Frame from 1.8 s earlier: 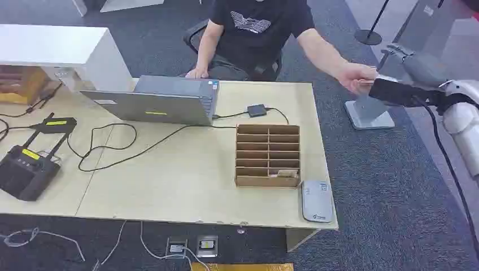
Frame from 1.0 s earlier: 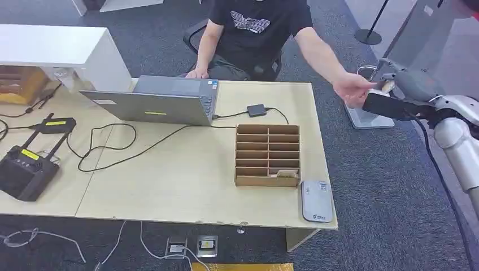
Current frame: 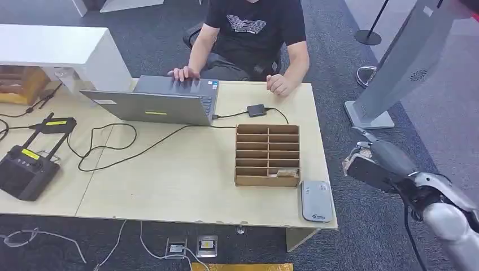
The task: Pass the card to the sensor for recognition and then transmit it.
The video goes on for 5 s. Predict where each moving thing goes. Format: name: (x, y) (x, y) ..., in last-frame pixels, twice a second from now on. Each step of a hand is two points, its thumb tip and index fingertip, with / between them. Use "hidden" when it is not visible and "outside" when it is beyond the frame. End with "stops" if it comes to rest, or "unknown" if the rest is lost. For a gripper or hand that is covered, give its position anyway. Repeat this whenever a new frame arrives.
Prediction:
printed ID card: (354, 160) (344, 176) (338, 192) (330, 200) (324, 207) (325, 207) (329, 202) (335, 197) (344, 183) (355, 126) (319, 61)
robot hand: (359, 159)/(354, 149) (349, 176)/(342, 168) (342, 193)/(334, 186) (335, 201)/(327, 194) (329, 207)/(321, 200) (329, 206)/(322, 199) (334, 203)/(326, 195) (340, 199)/(331, 190) (349, 185)/(339, 175) (362, 130)/(352, 118) (323, 66)/(311, 57)
human hand on the right: (269, 77)/(269, 88) (269, 77)/(269, 88) (269, 77)/(269, 88) (268, 78)/(268, 89) (268, 78)/(268, 89) (268, 78)/(268, 89) (268, 78)/(268, 89) (268, 78)/(268, 89) (269, 77)/(269, 88) (277, 70)/(280, 79) (279, 56)/(292, 64)

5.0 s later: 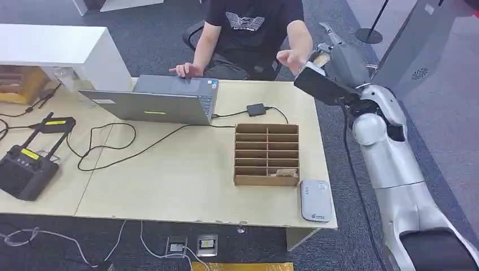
printed ID card: (319, 61) (296, 78) (259, 70) (249, 80) (239, 91) stops
robot hand: (323, 66)/(311, 57) (301, 84)/(293, 75) (283, 105)/(285, 72) (295, 113)/(297, 79) (308, 121)/(309, 85) (304, 154)/(304, 116) (302, 173)/(304, 130) (297, 181)/(298, 137) (293, 181)/(293, 140) (289, 181)/(291, 142) (283, 183)/(283, 147)
human hand on the right: (279, 56)/(292, 64) (273, 73)/(283, 78) (261, 62)/(259, 70) (251, 74)/(248, 83) (240, 86)/(237, 95) stops

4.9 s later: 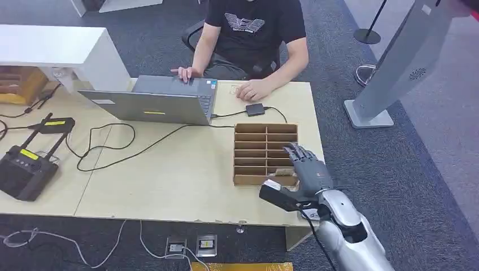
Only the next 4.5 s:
beige card: (287, 174) (287, 174) (286, 173) (285, 173) (292, 154) (302, 106) (292, 75) (266, 85) (267, 92) (268, 93)
robot hand: (284, 183)/(284, 147) (280, 180)/(281, 147) (280, 177)/(280, 157) (282, 177)/(281, 169) (292, 159)/(289, 149) (306, 112)/(304, 99) (296, 80)/(294, 66) (270, 87)/(265, 75) (270, 94)/(266, 83) (272, 97)/(267, 85)
human hand on the right: (240, 87)/(237, 95) (240, 87)/(237, 95) (240, 87)/(237, 95) (240, 87)/(237, 95) (240, 87)/(237, 95) (240, 87)/(237, 95) (241, 86)/(238, 94) (248, 81)/(250, 88) (259, 76)/(266, 82) (264, 80)/(269, 87)

